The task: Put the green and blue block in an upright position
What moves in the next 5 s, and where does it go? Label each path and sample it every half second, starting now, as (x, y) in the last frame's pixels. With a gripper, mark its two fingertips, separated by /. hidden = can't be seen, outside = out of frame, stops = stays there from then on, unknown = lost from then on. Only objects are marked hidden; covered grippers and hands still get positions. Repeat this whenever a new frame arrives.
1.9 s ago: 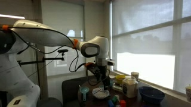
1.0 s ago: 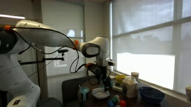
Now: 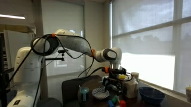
blue block: (111, 104) (111, 104) (111, 104) (111, 104) (111, 104) (111, 104) (111, 104) (111, 104) (112, 104) (116, 103) (118, 102)
gripper: (118, 95)/(106, 92) (120, 97)/(108, 94) (121, 97)/(110, 94) (122, 98)/(111, 95) (122, 98)/(111, 95) (121, 99)/(110, 96) (118, 100)/(111, 98) (117, 101)/(113, 99) (118, 100)/(114, 99) (117, 97)/(113, 95) (114, 96)/(111, 95)

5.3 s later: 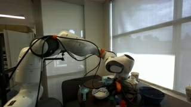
green block: (112, 97) (110, 98) (109, 100) (108, 100) (107, 100) hidden hidden hidden hidden hidden hidden
gripper: (114, 97)/(110, 96) (112, 95)/(108, 94) (111, 100)/(107, 99) (110, 100)/(106, 99) (111, 98)/(106, 97) (108, 100)/(104, 99) (109, 102)/(105, 101) (109, 102)/(104, 101) (112, 103)/(102, 101) (116, 95)/(104, 94) (116, 96)/(104, 95)

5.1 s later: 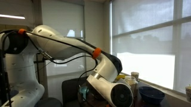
gripper: (116, 96)/(104, 95) (116, 93)/(105, 95) (117, 90)/(107, 94) (120, 92)/(111, 97) (123, 95)/(114, 100) (122, 96)/(115, 102) (123, 97)/(116, 103) (122, 97)/(115, 103) (120, 94)/(115, 100) (121, 94)/(115, 100) (124, 94)/(119, 101)

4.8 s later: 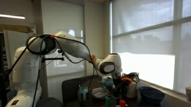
blue block: (119, 102) (119, 102) (119, 102) (119, 102) (121, 101) (124, 102) (124, 101) (121, 97) (119, 95) (118, 95) (117, 95)
gripper: (123, 94)/(118, 101) (123, 95)/(118, 101) (123, 95)/(118, 101) (122, 95)/(116, 101) (122, 97)/(119, 101) (122, 100)/(120, 102) (122, 98)/(119, 101) (120, 94)/(117, 96) (117, 93)/(114, 95) stops

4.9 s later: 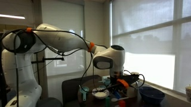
blue block: (117, 95) (114, 97) (115, 101) (114, 102) (114, 103) (113, 103) (112, 103) hidden hidden hidden hidden
gripper: (117, 92)/(113, 94) (114, 94)/(111, 96) (116, 100)/(112, 101) (115, 98)/(110, 99) (116, 102)/(112, 102) (114, 100)/(110, 100) (113, 101)/(108, 100) (113, 102)/(108, 101) (113, 103)/(108, 103) stops

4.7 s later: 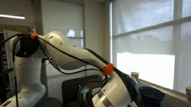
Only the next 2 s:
gripper: (113, 104)/(108, 103) (114, 106)/(107, 105) (119, 104)/(106, 103) (119, 95)/(105, 95) (117, 84)/(105, 84)

